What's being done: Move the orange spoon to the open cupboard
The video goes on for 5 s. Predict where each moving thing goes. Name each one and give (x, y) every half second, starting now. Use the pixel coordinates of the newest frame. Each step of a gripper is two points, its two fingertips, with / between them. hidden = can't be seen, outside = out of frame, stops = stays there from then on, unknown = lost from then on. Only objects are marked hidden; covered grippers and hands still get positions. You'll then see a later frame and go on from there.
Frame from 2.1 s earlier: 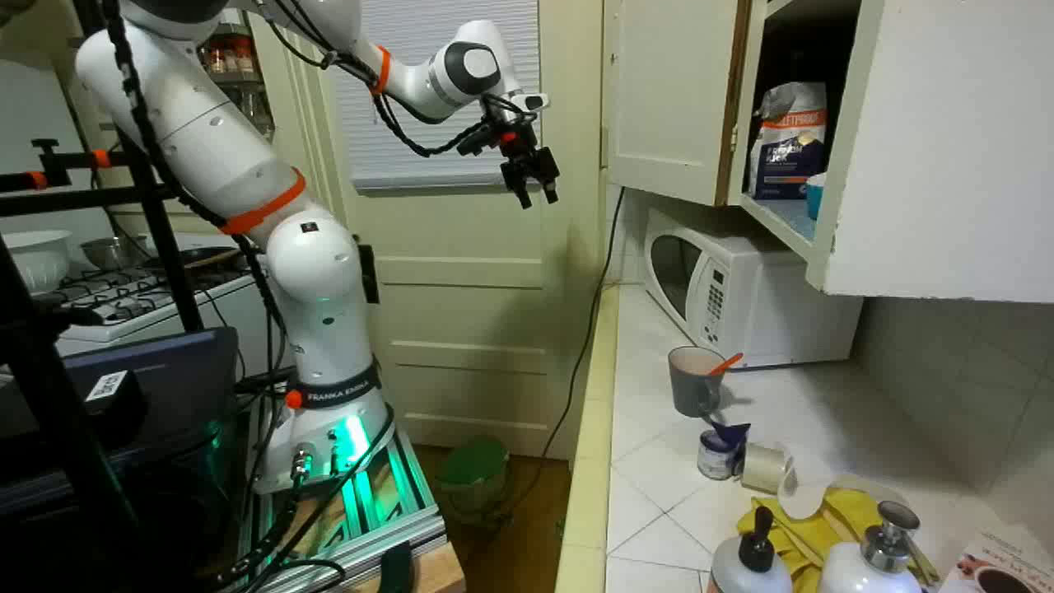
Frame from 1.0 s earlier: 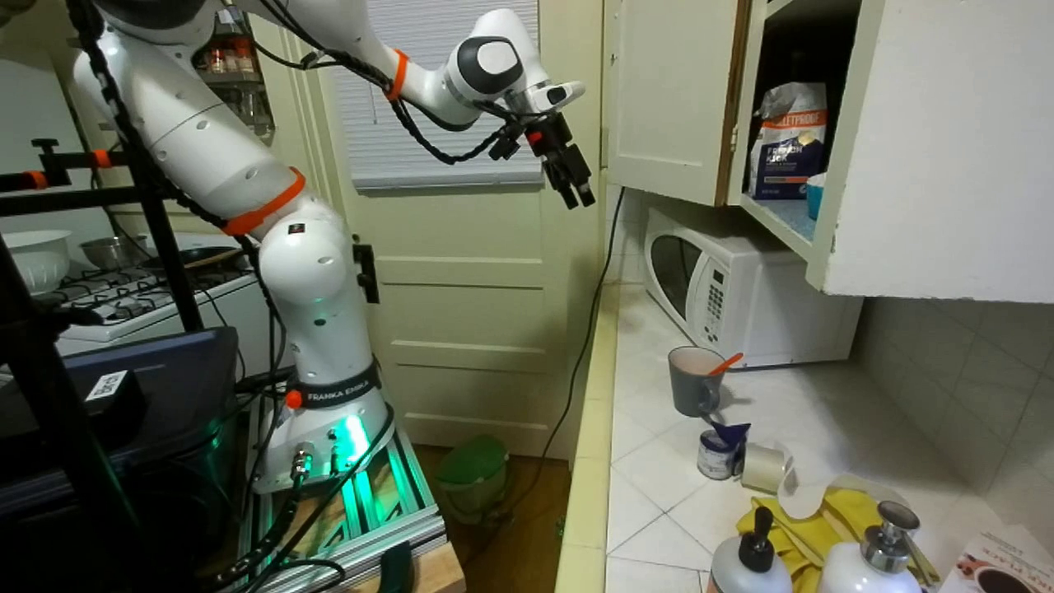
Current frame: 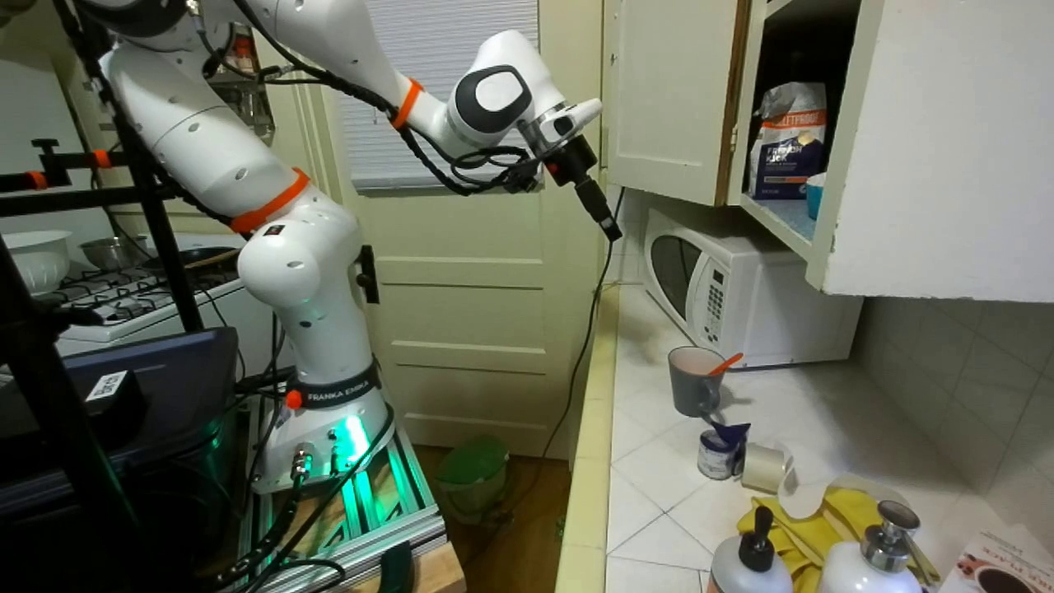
gripper: (618, 239)/(614, 232) (634, 270)/(636, 265) (647, 308)/(651, 297) (652, 314)/(656, 301) (666, 324)/(674, 309) (680, 337)/(685, 320) (695, 346)/(697, 330) (706, 357)/(708, 340) (714, 365)/(719, 346) (720, 370)/(724, 353) (726, 369)/(727, 362)

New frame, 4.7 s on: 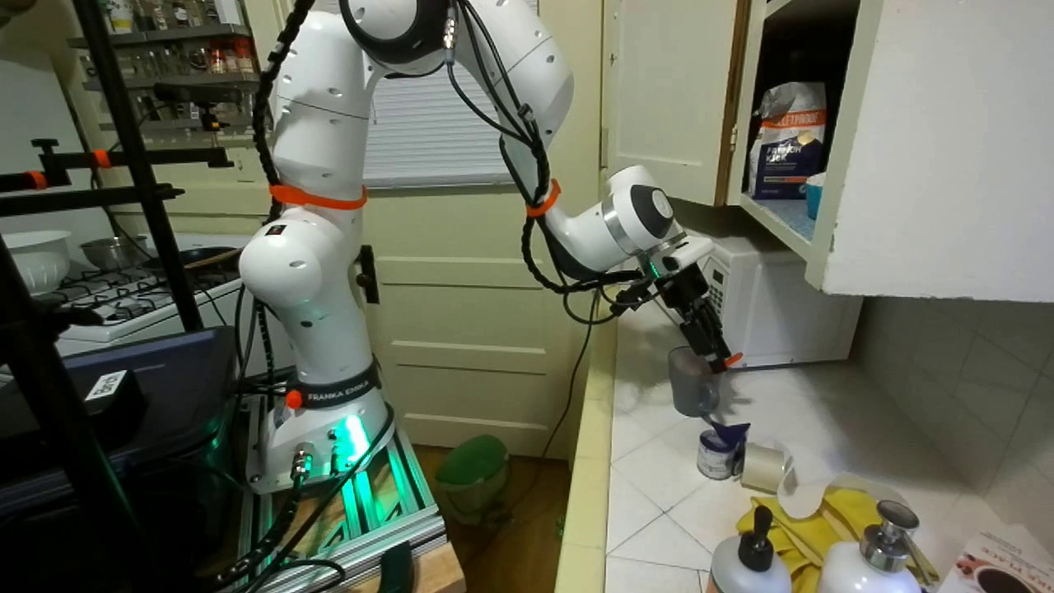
orange spoon: (713, 374) (714, 372) (715, 371) (714, 366) (712, 358) (706, 339) (703, 317) (702, 294) (702, 272) (710, 249) (728, 224)
gripper: (723, 371)/(726, 358) (726, 369)/(728, 362) (728, 361)/(729, 358) (729, 357)/(729, 354) (729, 346)/(730, 344) (727, 320)/(728, 317) (719, 299)/(720, 297) (719, 275)/(722, 272) (709, 260)/(713, 257) (715, 234)/(720, 230) (735, 209)/(740, 203)

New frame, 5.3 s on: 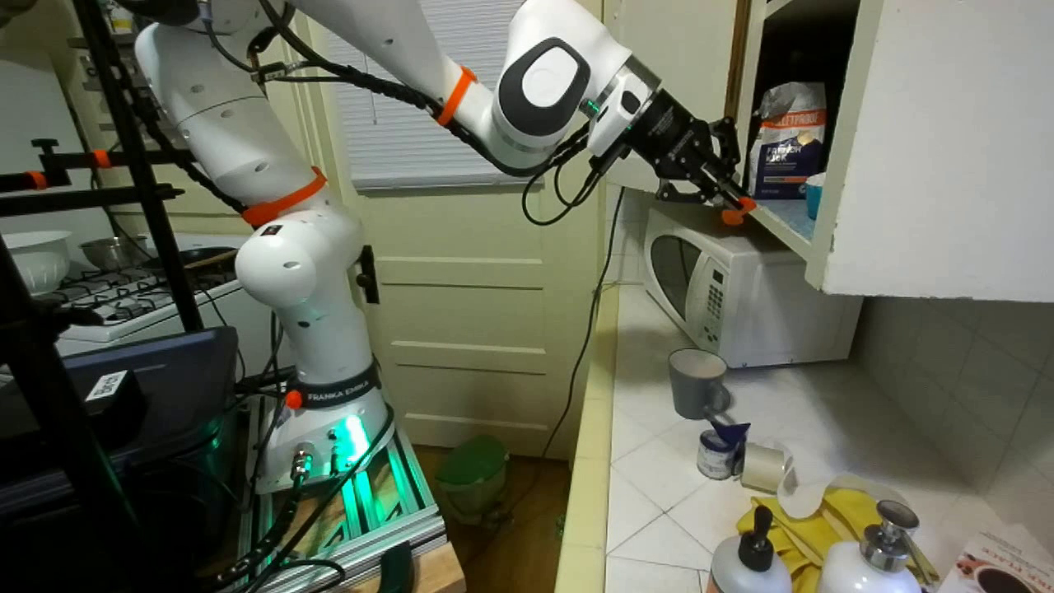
orange spoon: (738, 211) (740, 206) (748, 202) (758, 199) (768, 202) (777, 204) (785, 208) stops
gripper: (740, 208)/(745, 202) (742, 203)/(746, 197) (749, 206)/(754, 200) (758, 202)/(763, 196) (768, 203)/(774, 197) (778, 208)/(784, 202) (789, 211)/(795, 205) (780, 223)/(809, 191) (762, 233)/(809, 182) (749, 241)/(792, 194) (749, 230)/(782, 183)

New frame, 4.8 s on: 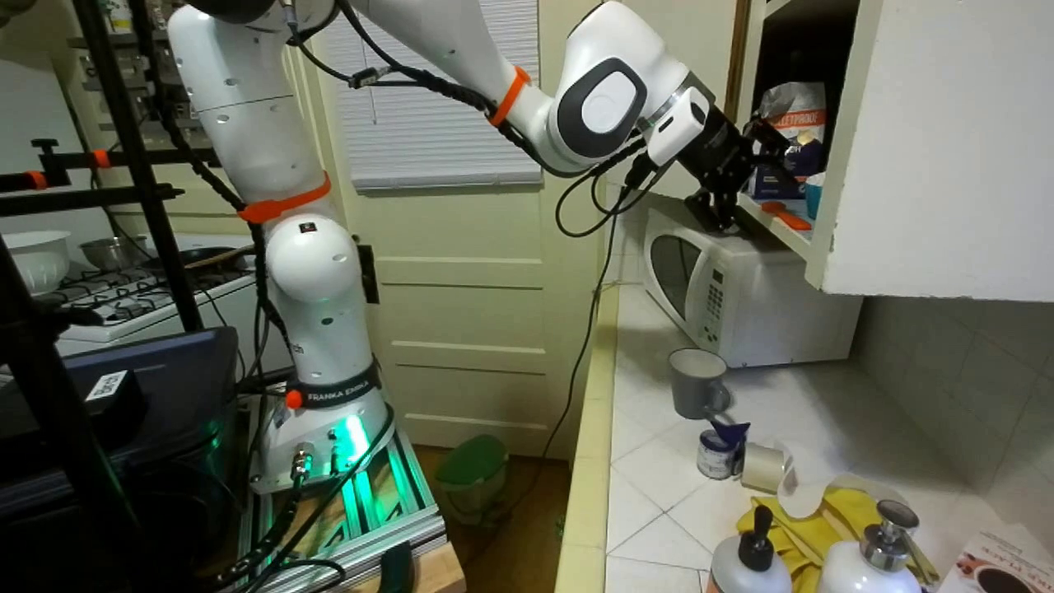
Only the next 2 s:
gripper: (753, 237)/(791, 188) (727, 225)/(754, 181) (689, 231)/(711, 202) (694, 229)/(706, 207) (693, 232)/(695, 214)

